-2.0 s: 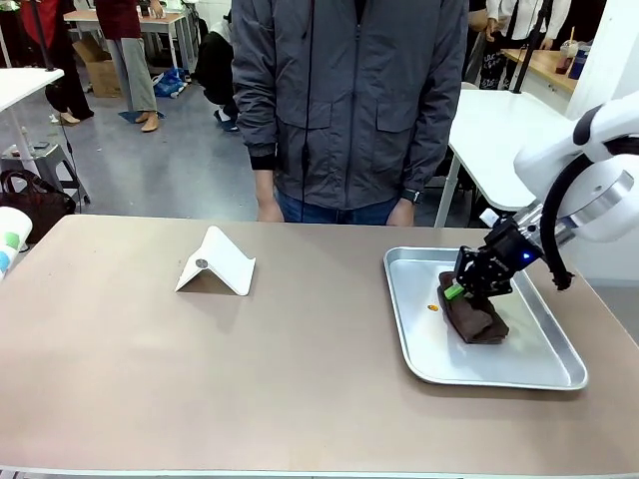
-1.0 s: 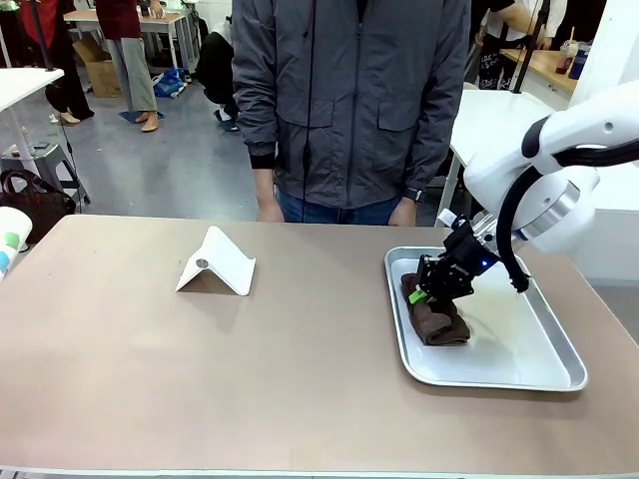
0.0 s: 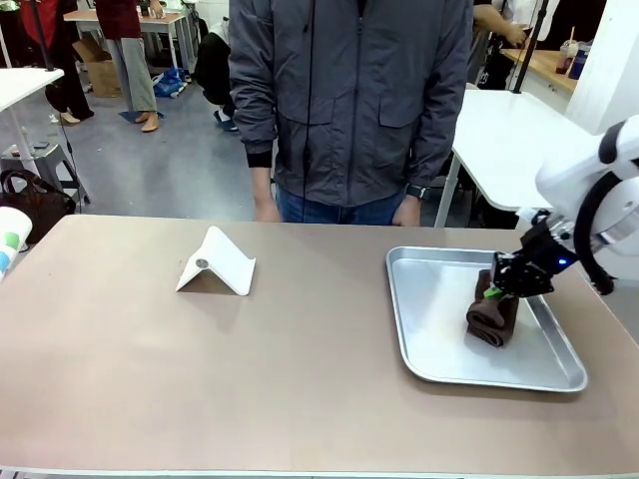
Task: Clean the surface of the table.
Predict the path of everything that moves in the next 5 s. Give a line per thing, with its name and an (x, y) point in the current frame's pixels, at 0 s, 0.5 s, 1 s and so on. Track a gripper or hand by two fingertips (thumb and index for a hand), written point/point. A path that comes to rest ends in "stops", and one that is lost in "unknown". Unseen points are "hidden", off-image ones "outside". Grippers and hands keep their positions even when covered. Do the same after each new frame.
brown cloth: (494, 308) (500, 306) (476, 304) (452, 303) (437, 300) (477, 268) (538, 244) (589, 242) (583, 246) stops
robot's right gripper: (492, 300)/(488, 298) (502, 292)/(498, 289) (466, 292)/(463, 290) (430, 295)/(427, 292) (420, 297)/(418, 295) (477, 253)/(477, 250) (560, 220)/(563, 215) (595, 220)/(598, 214) (590, 226)/(594, 221) stops

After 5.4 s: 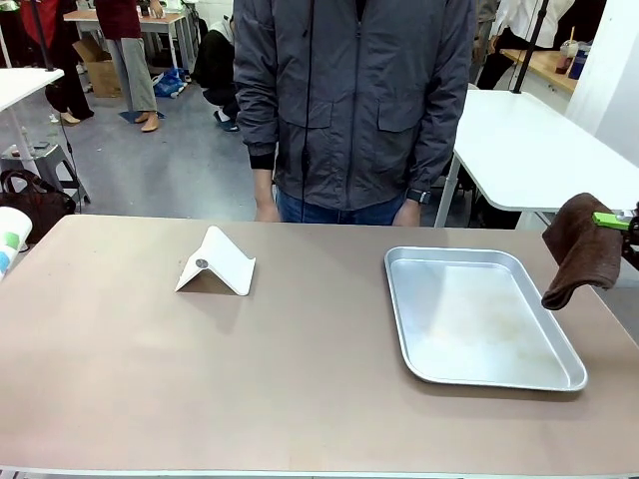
brown cloth: (583, 246) (501, 256) (426, 260) (363, 253) (353, 262) (343, 271) (335, 279) (334, 284) stops
pink lint roller with black handle: (8, 237) (34, 239) (95, 238) (208, 232) (220, 240) (231, 249) (238, 253) (234, 251) (228, 252) stops
robot's left gripper: outside outside (47, 202)/(44, 214) (184, 212)/(177, 220) (201, 219)/(193, 227) (210, 230)/(202, 237) (228, 232)/(219, 236) (221, 229)/(212, 233) (220, 233)/(211, 238) stops
robot's right gripper: (591, 226)/(594, 220) (547, 232)/(549, 226) (410, 237)/(410, 232) (364, 232)/(364, 227) (374, 240)/(373, 235) (355, 248)/(355, 243) (331, 261)/(330, 257) (333, 263)/(332, 258) stops

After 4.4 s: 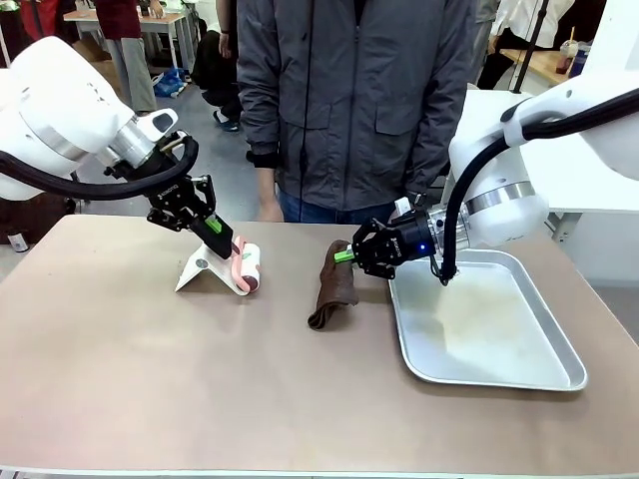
brown cloth: (335, 285) (335, 286) (334, 286) (336, 290) (338, 295) (337, 299) stops
hand on the left: (282, 225)/(275, 236) (281, 224)/(274, 235) (281, 224)/(274, 235) (281, 224)/(274, 235) (282, 224)/(275, 235) (285, 223)/(278, 234) (290, 222)/(283, 233) (297, 220)/(290, 232) (299, 218)/(292, 230) (297, 218)/(290, 230) (292, 219)/(285, 231)
robot's left gripper: (220, 232)/(211, 237) (216, 232)/(207, 237) (218, 229)/(200, 239) (216, 224)/(185, 240) (199, 215)/(162, 234) (176, 220)/(138, 242) (148, 219)/(122, 254) (89, 189)/(89, 241) (71, 218)/(76, 267) stops
robot's right gripper: (337, 265)/(335, 261) (337, 266)/(335, 262) (338, 268)/(334, 260) (341, 277)/(333, 257) (345, 287)/(327, 252) (350, 283)/(318, 254) (377, 260)/(342, 229) (423, 267)/(404, 218) (497, 250)/(505, 191) (504, 253)/(514, 194) (502, 253)/(512, 195)

